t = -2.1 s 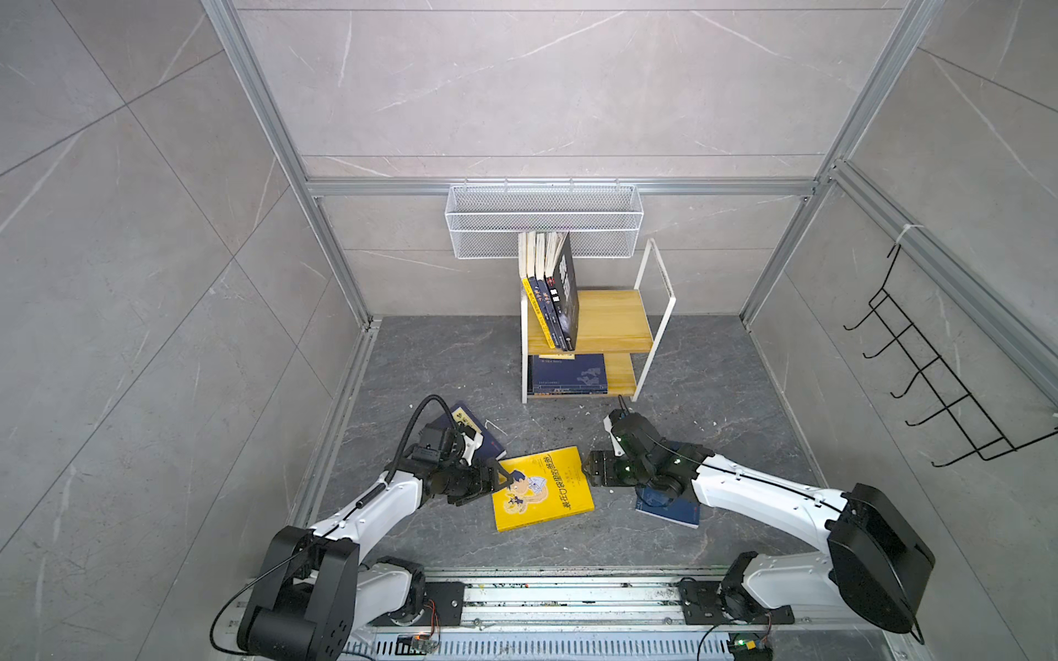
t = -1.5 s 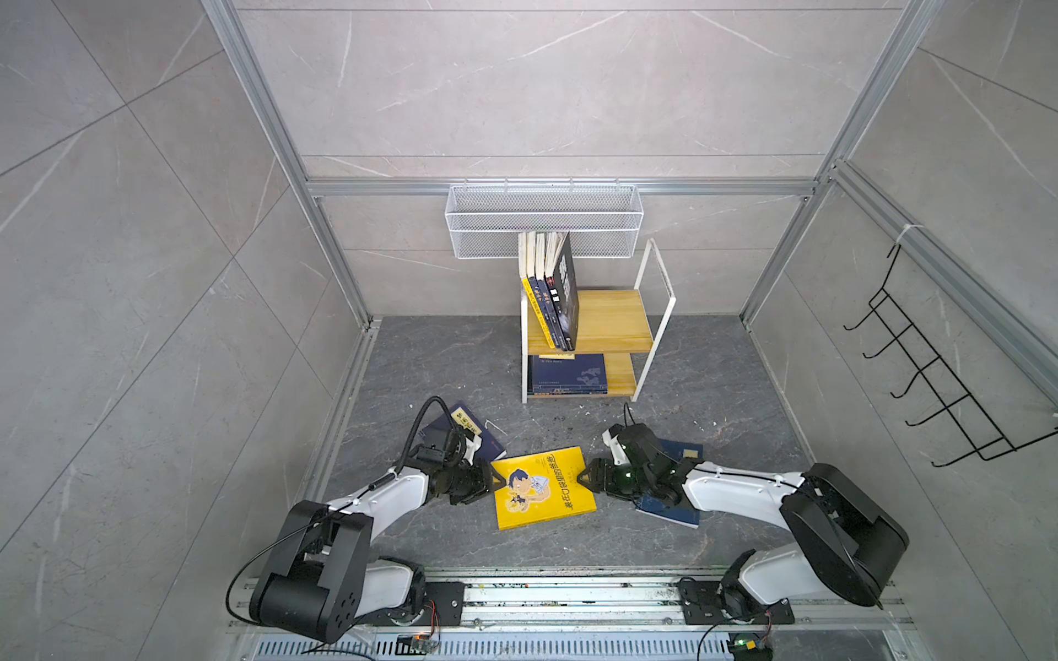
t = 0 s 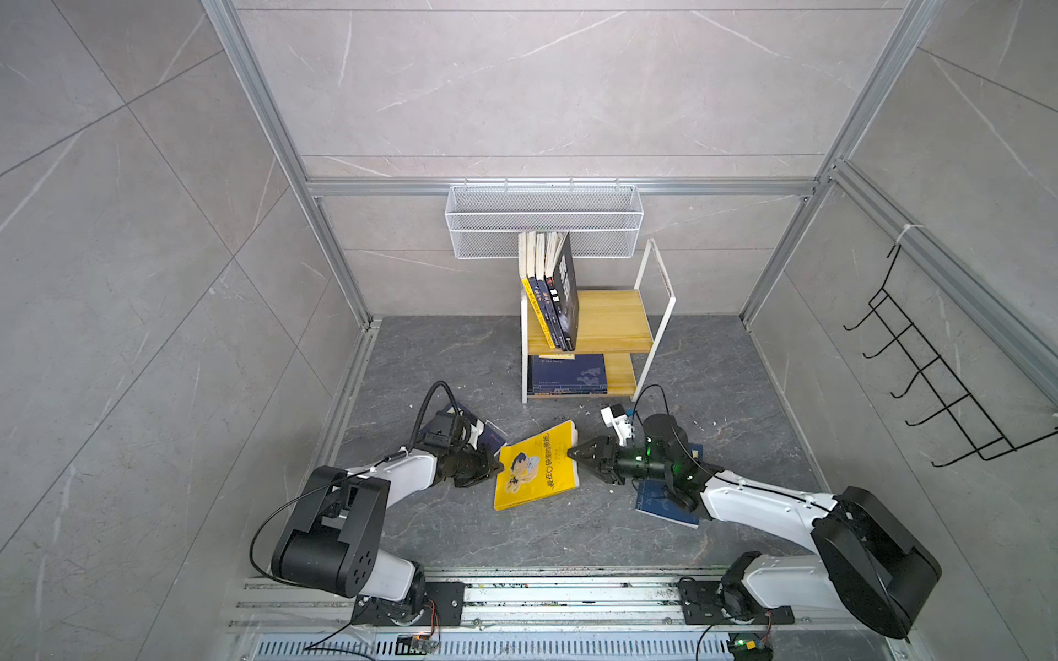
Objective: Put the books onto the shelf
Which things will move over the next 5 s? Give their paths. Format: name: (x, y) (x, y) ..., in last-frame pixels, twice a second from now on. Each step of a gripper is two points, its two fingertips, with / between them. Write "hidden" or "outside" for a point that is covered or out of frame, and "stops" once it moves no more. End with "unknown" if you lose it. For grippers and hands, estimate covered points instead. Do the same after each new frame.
yellow book: (537, 464) (536, 460) (534, 456) (539, 456) (541, 457) (547, 431) (548, 406) (535, 400) (525, 402) (517, 407) (516, 409)
robot's left gripper: (501, 471)/(505, 469) (503, 470)/(506, 468) (504, 475)/(507, 473) (504, 476)/(508, 474) (500, 469)/(512, 465) (482, 430)/(507, 423) (488, 426)/(501, 417) (494, 416)/(497, 410) (487, 412)/(488, 410) (478, 416)/(479, 414) (477, 417)/(478, 415)
robot's right gripper: (567, 454)/(573, 461) (557, 441)/(562, 449) (549, 439)/(552, 445) (554, 447)/(564, 453) (560, 457)/(562, 458) (586, 429)/(589, 430) (580, 411)/(581, 412) (566, 408)/(567, 410) (568, 416)/(576, 420) (552, 449)/(573, 436) (507, 469)/(520, 442)

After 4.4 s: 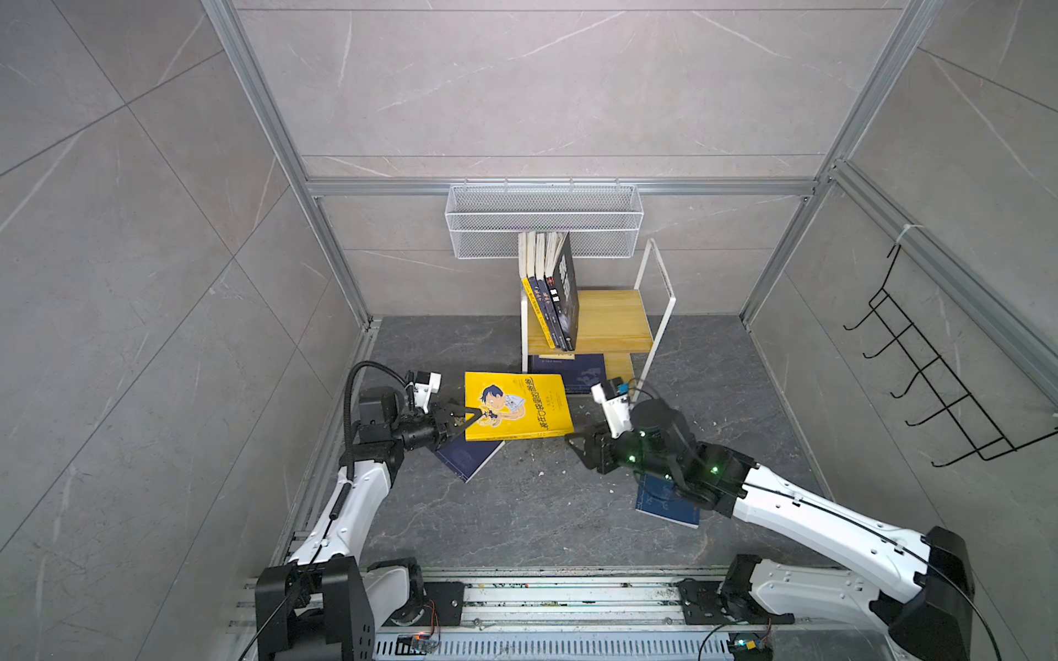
yellow book: (517, 407) (514, 408) (522, 414) (529, 420) (543, 419) (578, 389) (613, 340) (636, 296) (608, 290) (587, 291) (582, 291)
robot's left gripper: (479, 415)/(480, 413) (477, 418)/(478, 415) (477, 418)/(478, 416) (471, 421)/(477, 413) (424, 417)/(441, 401) (410, 423)/(435, 402) stops
robot's right gripper: (565, 437)/(584, 429) (511, 473)/(527, 445) (509, 453)/(515, 434) (518, 438)/(519, 434) (546, 441)/(548, 437) (591, 420)/(595, 416) (651, 375)/(656, 374) (632, 319)/(637, 319) (599, 307)/(604, 306) (585, 309)/(589, 308) (573, 314)/(582, 311)

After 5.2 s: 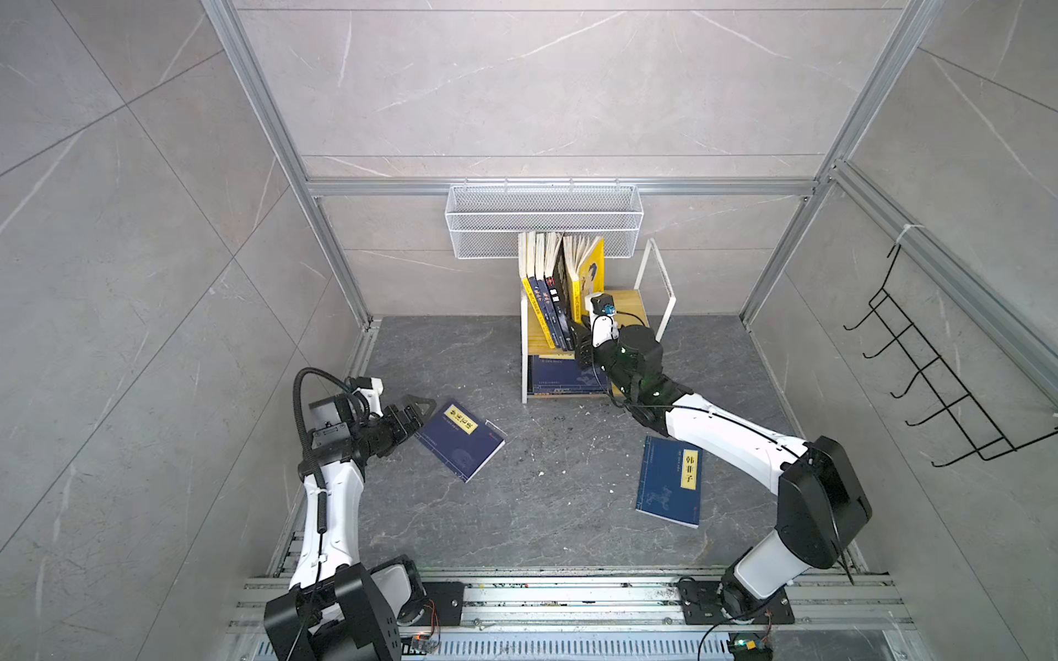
robot's left gripper: (409, 425)/(434, 403) (409, 425)/(434, 403) (409, 425)/(434, 403) (409, 425)/(434, 404) (409, 426)/(434, 404) (409, 427)/(434, 405) (410, 426)/(434, 404) (409, 426)/(433, 404) (408, 426)/(433, 404) (409, 427)/(432, 404) (417, 452)/(437, 423)
robot's right gripper: (569, 322)/(581, 317) (565, 341)/(585, 331) (590, 347)/(610, 336) (584, 327)/(602, 323) (581, 323)/(600, 318) (587, 328)/(609, 315) (576, 332)/(593, 306) (567, 321)/(577, 303) (566, 317)/(572, 303) (569, 333)/(580, 313) (568, 381)/(586, 358)

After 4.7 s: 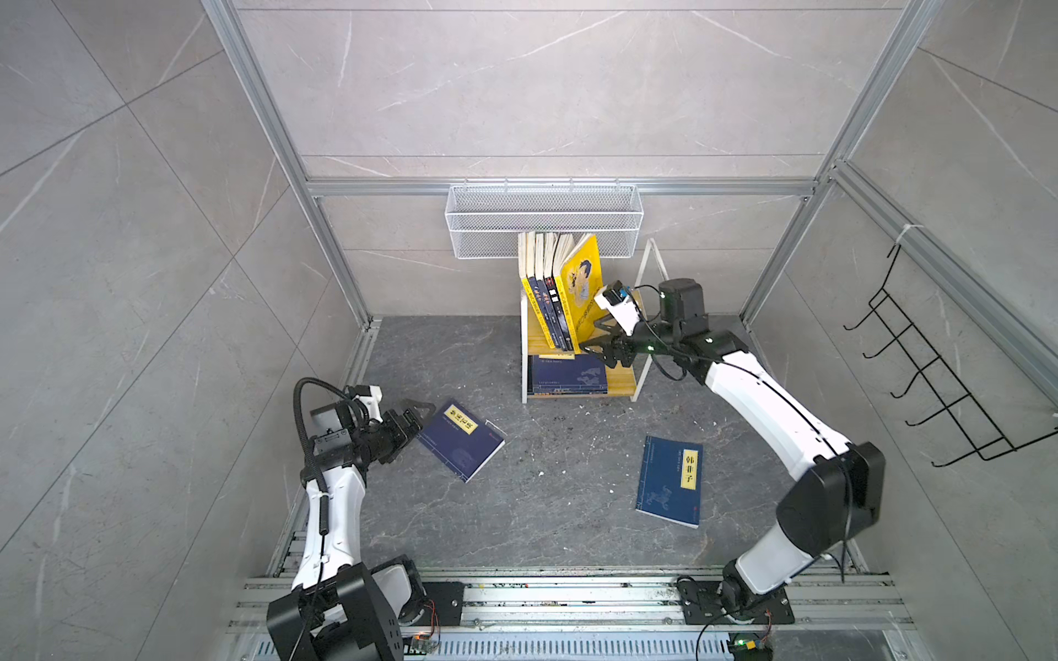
robot's left gripper: (411, 432)/(433, 408) (418, 458)/(437, 428) (423, 469)/(440, 436) (426, 466)/(440, 439) (428, 463)/(441, 439) (440, 459)/(448, 443) (452, 446)/(458, 435) (417, 461)/(435, 439) (422, 455)/(432, 441) (426, 453)/(436, 438) (431, 454)/(440, 441)
robot's right gripper: (580, 346)/(594, 324) (543, 412)/(562, 390) (482, 442)/(504, 425) (463, 432)/(485, 420) (472, 437)/(490, 430) (473, 442)/(488, 437) (471, 449)/(480, 447) (467, 446)/(483, 444) (457, 440)/(474, 443) (449, 441)/(461, 447) (434, 434)/(448, 445)

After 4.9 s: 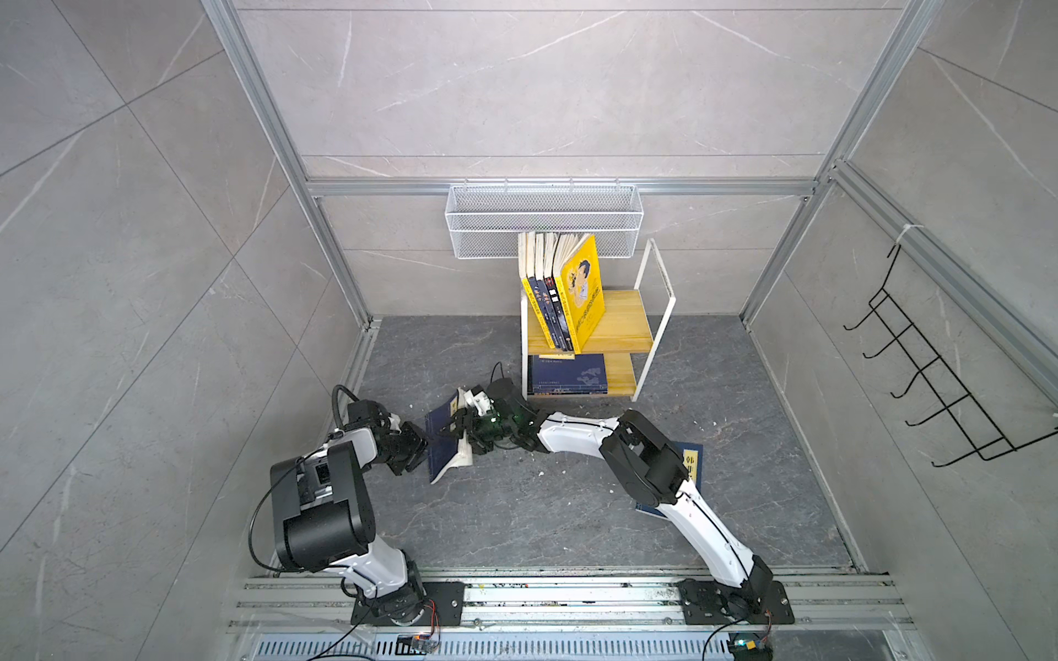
dark blue book with yellow label: (446, 435) (451, 437) (471, 448) (501, 456) (516, 464) (522, 470) (520, 464) (516, 448) (514, 440) stops
robot's left gripper: (430, 454)/(439, 441) (433, 455)/(441, 442) (423, 447)/(444, 422) (426, 418)/(456, 409) (454, 394)/(476, 422) (492, 428)/(498, 465) (505, 450)/(505, 452) (505, 435)/(506, 437) (497, 419)/(499, 418) stops
robot's right gripper: (435, 433)/(450, 445) (442, 439)/(452, 446) (468, 453)/(470, 453) (506, 468)/(507, 467) (533, 484)/(534, 481) (541, 481)/(541, 477) (539, 478)/(539, 475) (559, 469)/(562, 444) (538, 471)/(547, 444) (512, 476)/(522, 451) (520, 446)/(523, 441)

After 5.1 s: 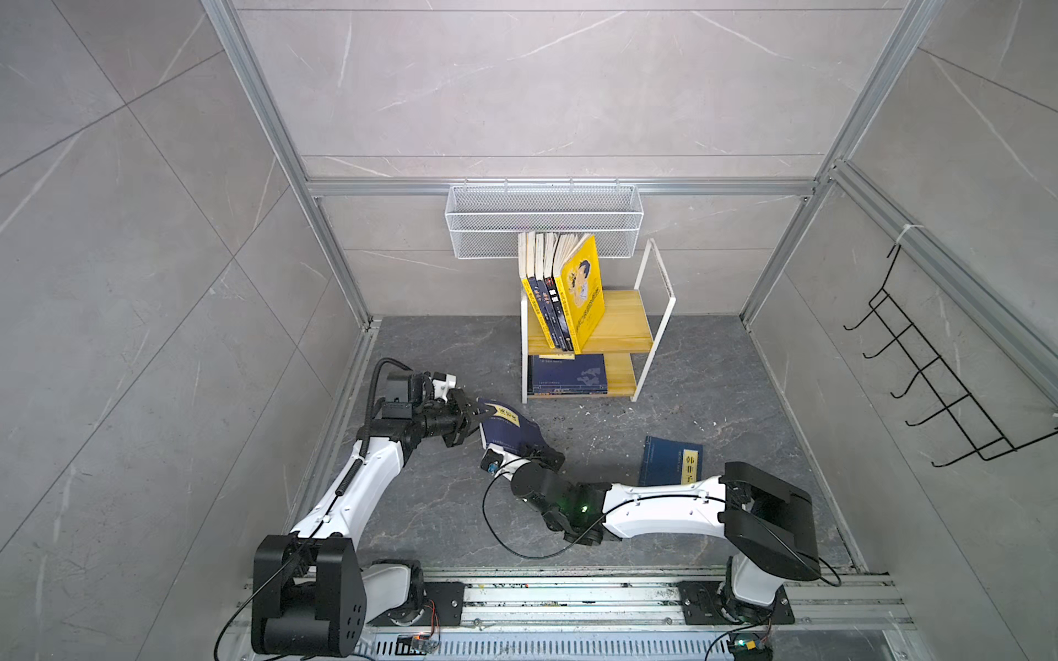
dark blue book with yellow label: (514, 436) (532, 433) (554, 408) (567, 387) (575, 375) stops
robot's left gripper: (494, 413)/(495, 410) (476, 416)/(486, 401) (443, 415)/(468, 404) (413, 415)/(452, 409) stops
robot's right gripper: (521, 445)/(523, 442) (550, 445)/(551, 442) (577, 421)/(578, 418) (583, 397)/(584, 394) (582, 377)/(582, 374) (578, 390)/(578, 388) (579, 396)/(578, 384) (579, 390)/(579, 387) (577, 377)/(577, 374) (575, 393)/(575, 378) (574, 404)/(574, 379)

